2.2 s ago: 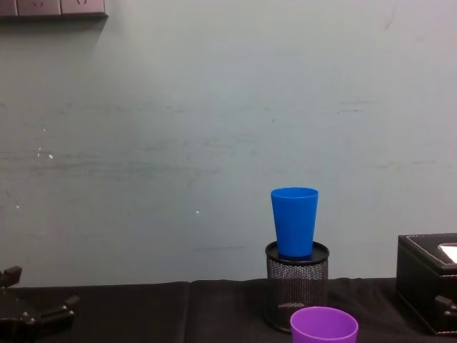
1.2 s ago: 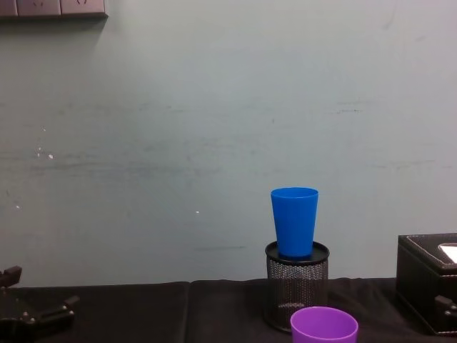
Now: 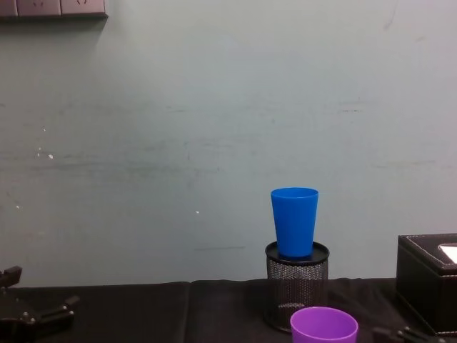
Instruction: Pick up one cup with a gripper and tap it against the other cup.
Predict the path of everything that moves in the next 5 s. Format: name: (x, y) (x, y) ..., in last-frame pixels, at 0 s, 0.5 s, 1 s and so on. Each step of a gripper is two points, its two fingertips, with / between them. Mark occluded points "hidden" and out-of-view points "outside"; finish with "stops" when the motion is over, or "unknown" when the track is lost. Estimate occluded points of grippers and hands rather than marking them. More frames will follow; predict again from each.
purple plastic cup: (323, 342) (316, 342) (312, 342) (307, 341) (314, 302) (327, 266) (331, 260) stops
robot's right gripper: outside/(374, 338) outside/(342, 320) outside/(324, 314) (270, 337)/(311, 312) (277, 288)/(312, 268) (298, 239)/(332, 224) stops

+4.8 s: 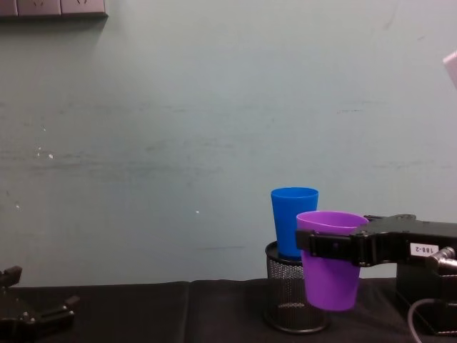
purple plastic cup: (331, 259) (331, 259) (331, 259) (331, 259) (331, 259) (331, 259) (331, 259) (331, 259) (331, 262) (328, 260) (319, 246)
robot's right gripper: (299, 239)/(333, 225) (299, 239)/(333, 225) (299, 239)/(333, 225) (299, 239)/(333, 225) (299, 239)/(333, 225) (299, 239)/(333, 225) (299, 239)/(333, 225) (299, 239)/(333, 225) (299, 239)/(333, 225) (298, 243)/(330, 230) (291, 227)/(322, 219)

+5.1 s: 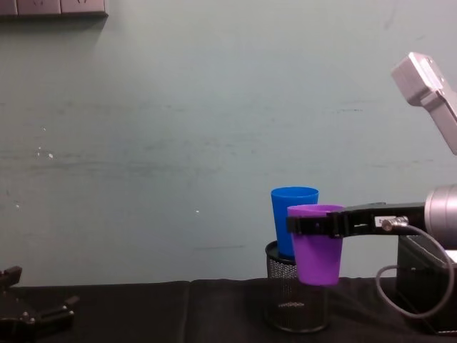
purple plastic cup: (317, 244) (307, 233) stops
robot's right gripper: (289, 225)/(320, 217) (280, 215)/(311, 208) stops

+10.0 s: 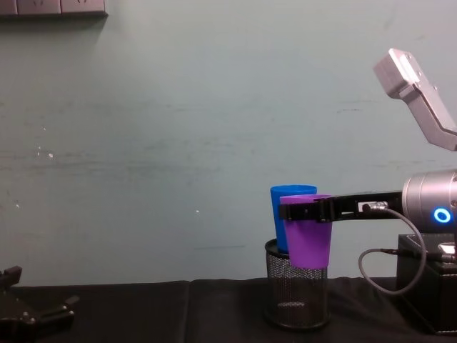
purple plastic cup: (307, 230) (307, 230) (307, 230) (307, 230) (307, 230) (307, 233) (310, 256) (319, 302) (326, 341) stops
robot's right gripper: (281, 212)/(311, 206) (281, 212)/(311, 206) (281, 212)/(311, 206) (281, 212)/(311, 206) (281, 212)/(311, 206) (281, 213)/(311, 207) (279, 236)/(310, 227) (286, 291)/(318, 268) (295, 331)/(327, 307) (294, 342)/(325, 319) (290, 328)/(333, 303)

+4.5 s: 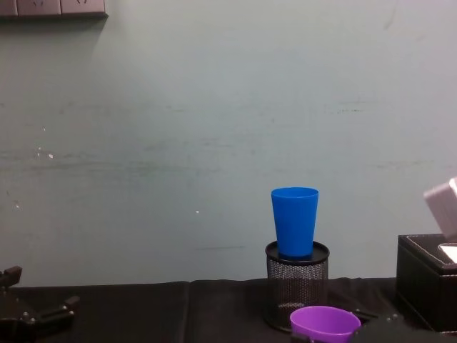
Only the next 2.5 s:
robot's right gripper: (294, 342)/(325, 319) (290, 328)/(333, 303) (351, 252)/(402, 237) (390, 288)/(448, 271) stops

